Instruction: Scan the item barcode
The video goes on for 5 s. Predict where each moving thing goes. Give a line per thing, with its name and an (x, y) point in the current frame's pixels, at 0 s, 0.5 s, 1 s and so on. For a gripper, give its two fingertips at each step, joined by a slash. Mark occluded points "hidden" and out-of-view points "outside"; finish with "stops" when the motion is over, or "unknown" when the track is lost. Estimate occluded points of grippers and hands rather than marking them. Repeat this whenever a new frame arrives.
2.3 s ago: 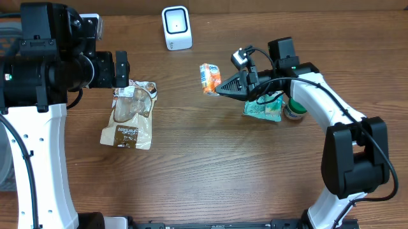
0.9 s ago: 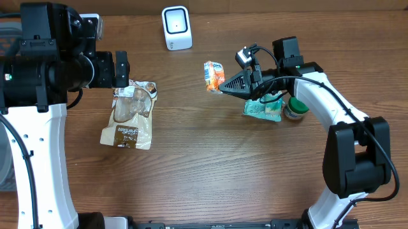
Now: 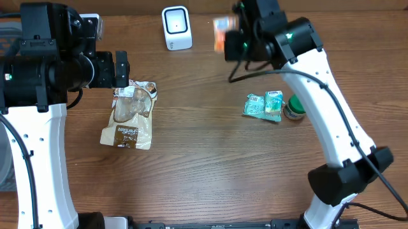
small orange packet: (224, 34) hidden (183, 7) (182, 9) (182, 11) (187, 19) (214, 51) (242, 84) (261, 106) (268, 109) (270, 109)
flat teal packet: (262, 108) (262, 108) (262, 108) (262, 108) (262, 108) (262, 108) (262, 108) (262, 108) (264, 109) (269, 109) (273, 109)
robot's right gripper: (230, 44)/(230, 44) outside (191, 16)/(191, 16) (187, 23)/(187, 23) (188, 23)/(188, 23) (191, 26)/(191, 26) (249, 73)/(249, 73) (259, 97)/(259, 97) (268, 112)/(268, 112) (280, 116)/(282, 116) (278, 114)/(290, 115)

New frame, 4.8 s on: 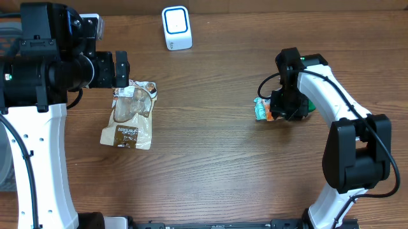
robot's right gripper: (277, 119)/(289, 120) (277, 104)/(292, 107) (274, 105)/(293, 108) (272, 99)/(292, 101) (259, 94)/(291, 99) (252, 91)/(283, 96) (235, 92)/(265, 94) (201, 101)/(227, 98) (161, 99)/(183, 98) (146, 125)/(166, 122) (140, 116)/(160, 112)

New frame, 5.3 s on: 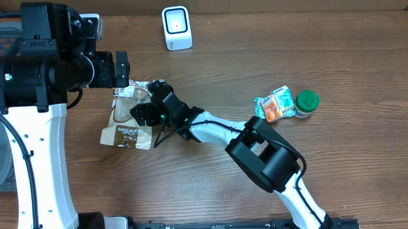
beige and brown snack pouch: (130, 115) (127, 115) (146, 116) (180, 117) (190, 120) (194, 123) stops
robot's left gripper: (89, 69)/(129, 67) (89, 69)/(129, 67) (89, 69)/(129, 67) (89, 69)/(129, 67) (89, 69)/(129, 67) (89, 69)/(129, 67) (89, 69)/(129, 67) (90, 57)/(129, 55) (167, 76)/(167, 76) (190, 90)/(190, 90) (188, 110)/(188, 110)
robot's right gripper: (134, 111)/(153, 107) (132, 109)/(149, 105) (142, 110)/(142, 110) (189, 111)/(189, 111) (203, 116)/(219, 112) (220, 113)/(239, 113) stops

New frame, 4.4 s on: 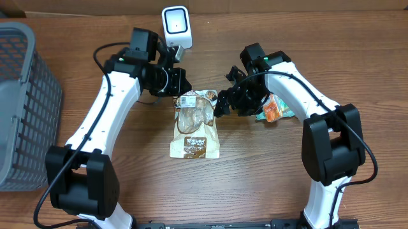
beige and brown snack pouch: (195, 124) (195, 124) (195, 124) (197, 124) (198, 124) (197, 124) (196, 125) (198, 126) (201, 127) stops
robot's left gripper: (190, 88)/(190, 88) (188, 108)/(188, 108) (184, 117)/(184, 117) (187, 123)/(187, 123) (187, 123)/(187, 123) (187, 123)/(187, 123) (187, 123)/(187, 123) (187, 123)/(187, 123) (186, 124)/(186, 124) (163, 99)/(168, 98) (121, 104)/(129, 101)
robot's right gripper: (217, 115)/(238, 114) (217, 115)/(238, 114) (217, 115)/(238, 115) (214, 114)/(233, 115) (211, 126)/(226, 131) (198, 127)/(206, 133) (203, 118)/(212, 122) (196, 117)/(202, 119) (200, 119)/(201, 119) (208, 122)/(209, 122) (206, 118)/(207, 118)

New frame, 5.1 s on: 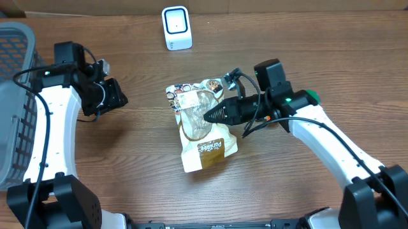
beige and brown snack pouch: (201, 125) (211, 118) (213, 116) (213, 116) (214, 102) (218, 66) (221, 29) (220, 9) (211, 13) (202, 17) hidden
robot's left gripper: (116, 106)/(127, 101) (98, 111)/(126, 98) stops
robot's right gripper: (207, 117)/(208, 117) (217, 111)/(217, 110) (219, 108)/(219, 108) (219, 109)/(219, 109) (220, 111)/(220, 111) (235, 47)/(235, 47) outside (196, 13)/(196, 13) (198, 14)/(198, 14) (199, 15)/(199, 15) (204, 18)/(204, 18)

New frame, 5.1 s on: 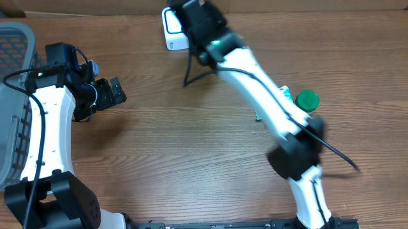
beige and brown snack pouch: hidden hidden (264, 71) (274, 92) (274, 97) (276, 96) stops
robot's right gripper: (208, 14)/(208, 14) (269, 39)/(269, 39) (266, 74)/(266, 74) (288, 81)/(289, 82) (286, 92)/(292, 94) (278, 79)/(299, 90) (291, 60)/(323, 76) (306, 80)/(343, 96) (309, 57)/(348, 66) (304, 85)/(344, 82) (290, 122)/(325, 117)

